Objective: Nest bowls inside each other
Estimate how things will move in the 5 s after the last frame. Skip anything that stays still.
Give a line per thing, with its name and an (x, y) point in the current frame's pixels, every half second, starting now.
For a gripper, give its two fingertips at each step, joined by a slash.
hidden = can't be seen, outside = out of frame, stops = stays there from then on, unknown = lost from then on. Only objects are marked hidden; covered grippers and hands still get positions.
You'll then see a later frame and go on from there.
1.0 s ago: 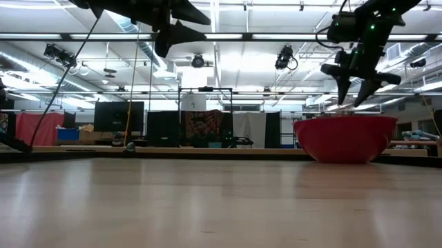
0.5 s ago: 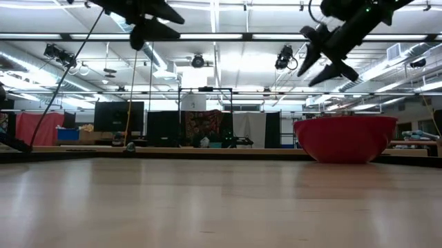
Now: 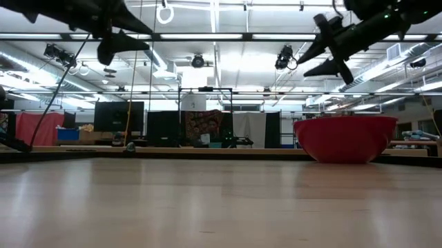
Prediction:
robot's left gripper: (150, 48)/(153, 34) (128, 68)/(132, 55) (130, 82)/(133, 69) (128, 93)/(130, 86) (121, 110)/(124, 104) stops
robot's right gripper: (296, 66)/(303, 77) (315, 61)/(318, 71) (321, 54)/(321, 66) (321, 54)/(320, 67) (321, 66)/(321, 78) (321, 65)/(321, 77) (321, 65)/(321, 77) (338, 39)/(333, 47) (348, 55)/(341, 63) (347, 59)/(341, 68) (347, 59)/(341, 68)

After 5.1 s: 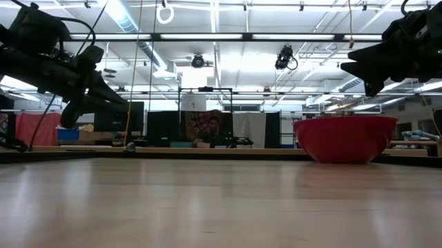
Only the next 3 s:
robot's left gripper: (121, 110)/(124, 104) (121, 110)/(124, 104) (122, 94)/(123, 91) stops

